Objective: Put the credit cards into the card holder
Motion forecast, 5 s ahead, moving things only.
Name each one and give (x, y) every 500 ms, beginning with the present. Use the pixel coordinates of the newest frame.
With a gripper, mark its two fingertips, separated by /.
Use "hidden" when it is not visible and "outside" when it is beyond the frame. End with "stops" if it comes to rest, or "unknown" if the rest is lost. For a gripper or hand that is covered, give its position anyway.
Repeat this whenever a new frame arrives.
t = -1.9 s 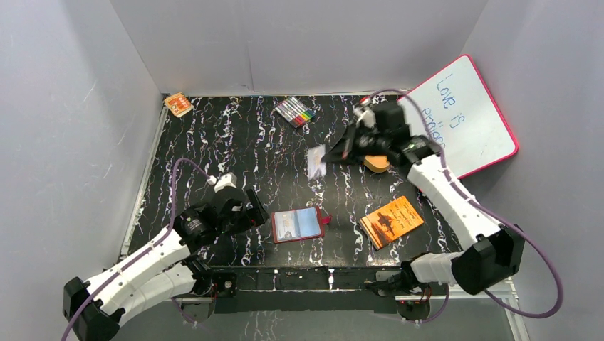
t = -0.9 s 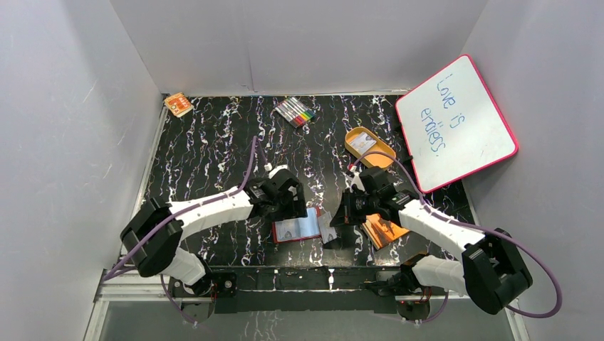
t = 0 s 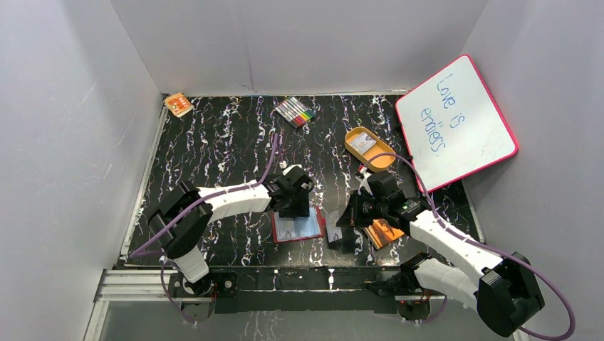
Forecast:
silver credit card: (333, 226) (329, 234) (325, 228) (321, 227) (318, 229) (313, 231) (306, 233) (299, 236) (298, 230) (297, 225) (298, 224)
robot's left gripper: (295, 216)/(307, 215) (296, 216)/(298, 216) (296, 216)/(298, 216) (296, 217)/(297, 216) (296, 217)/(297, 216) (286, 219)/(297, 219) (281, 210)/(300, 209) (266, 223)/(285, 220) (253, 227)/(268, 223) (253, 235)/(264, 231) (258, 233)/(265, 230)
robot's right gripper: (337, 224)/(337, 224) (333, 232)/(333, 232) (327, 224)/(327, 224) (325, 223)/(325, 223) (319, 225)/(319, 225) (314, 225)/(314, 225) (308, 229)/(308, 229) (300, 234)/(300, 234) (303, 221)/(303, 221) stops

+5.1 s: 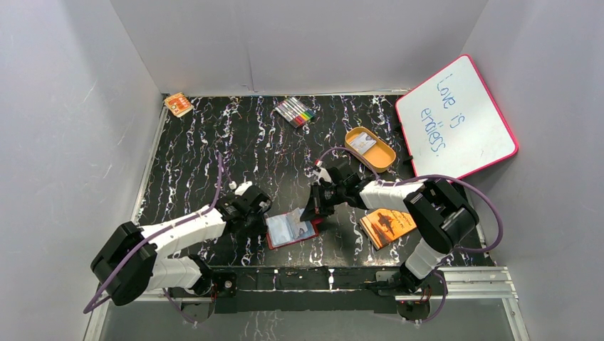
silver credit card: (298, 224) (296, 224) (297, 225) (296, 226) (294, 225) (293, 226) (290, 228) (289, 230) stops
robot's right gripper: (301, 219)/(301, 219) (300, 219)/(300, 219) (300, 221)/(300, 221) (299, 222)/(299, 222) (297, 220)/(297, 220) (296, 221)/(296, 221) (293, 225)/(293, 225) (293, 227)/(293, 227) (292, 227)/(292, 227) (290, 228)/(290, 228) (286, 226)/(292, 229)

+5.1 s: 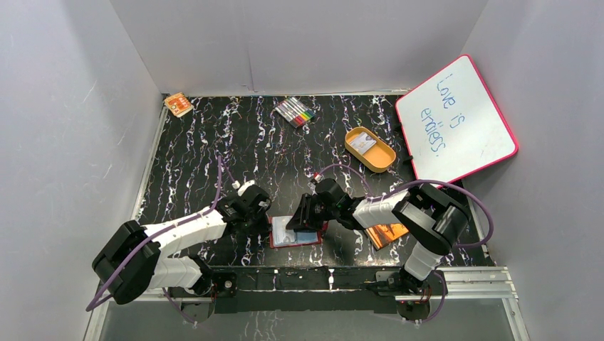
robot's left gripper: (269, 229)/(271, 229) (269, 230)/(271, 229) (264, 233)/(268, 231) (249, 226)/(268, 220) (235, 219)/(258, 209) (239, 225)/(260, 214) (240, 228)/(261, 217) stops
robot's right gripper: (287, 226)/(292, 229) (282, 227)/(289, 230) (278, 225)/(291, 229) (287, 207)/(306, 209) (361, 143)/(376, 154) (368, 136)/(378, 148) (364, 138)/(373, 150) (364, 146)/(369, 152) (365, 148)/(368, 152) (367, 150)/(368, 150) (369, 146)/(369, 146)

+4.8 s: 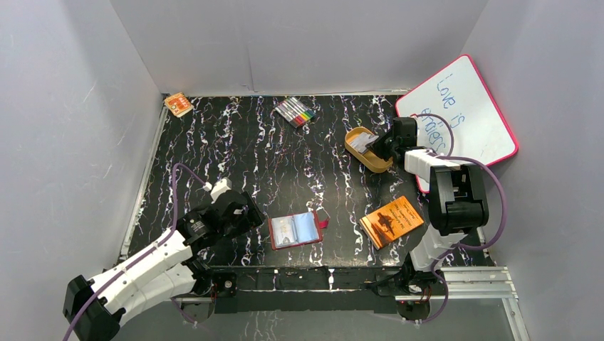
silver credit card: (363, 142) (373, 134) (356, 141) (339, 149) (330, 164) (322, 178) (321, 181) (320, 183) (317, 184) (317, 186) (321, 197)
robot's left gripper: (244, 227)/(264, 217) (242, 226)/(262, 216) (242, 223)/(262, 214) (250, 207)/(271, 199) (280, 172)/(293, 172) (296, 170)/(305, 173) (298, 172)/(306, 174) (301, 173)/(308, 175) (309, 176)/(311, 177) stops
robot's right gripper: (369, 146)/(369, 146) (377, 136)/(377, 136) (362, 134)/(362, 134) (344, 154)/(344, 154) (334, 177)/(334, 177) (331, 179)/(331, 179) (331, 181)/(331, 181) (328, 183)/(328, 183) (326, 184)/(326, 184) stops

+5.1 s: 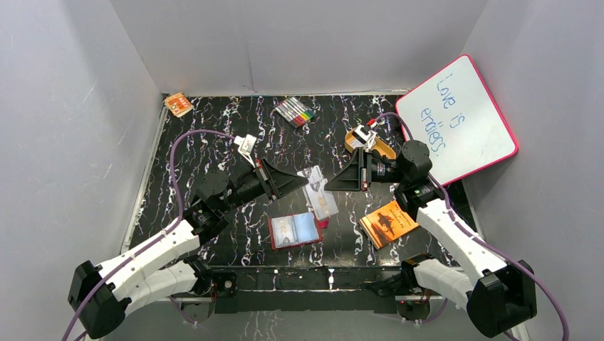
silver credit card: (322, 200) (289, 278) (273, 312) stops
silver credit card: (314, 186) (308, 184) (309, 185) (313, 188) (324, 198) (331, 224) (335, 233) (336, 233) (330, 239) (325, 245) (321, 248)
robot's left gripper: (307, 178)/(307, 178) (301, 176)/(301, 176) (304, 179)/(305, 180) (307, 181)/(308, 181) (278, 205)/(297, 202) (294, 216)/(313, 217) (296, 221)/(315, 224) (298, 221)/(310, 223) (302, 227)/(305, 227) stops
robot's right gripper: (324, 186)/(324, 186) (323, 186)/(323, 186) (320, 185)/(320, 185) (319, 186)/(319, 186) (330, 200)/(330, 200) (337, 227)/(337, 227) (340, 232)/(340, 232) (340, 233)/(340, 233) (334, 241)/(334, 241) (327, 246)/(327, 246) (322, 247)/(322, 247)

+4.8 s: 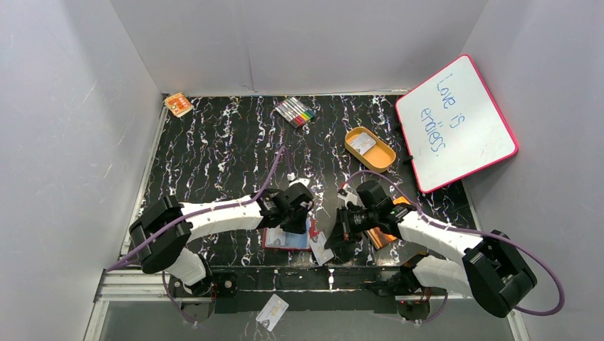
silver credit card: (321, 249) (322, 247) (323, 245) (324, 245) (321, 247) (314, 246) (311, 243) stops
robot's left gripper: (302, 230)/(305, 230) (300, 229)/(301, 230) (293, 227)/(309, 230) (295, 228)/(307, 231) (299, 230)/(302, 230) (301, 224)/(303, 224) (298, 224)/(306, 225) (289, 220)/(308, 223) (288, 218)/(305, 221) (287, 209)/(304, 210) (289, 210)/(305, 211)
robot's right gripper: (325, 246)/(325, 246) (320, 247)/(320, 247) (327, 243)/(327, 243) (328, 244)/(328, 244) (325, 246)/(325, 246) (317, 243)/(317, 243) (314, 240)/(314, 240) stops

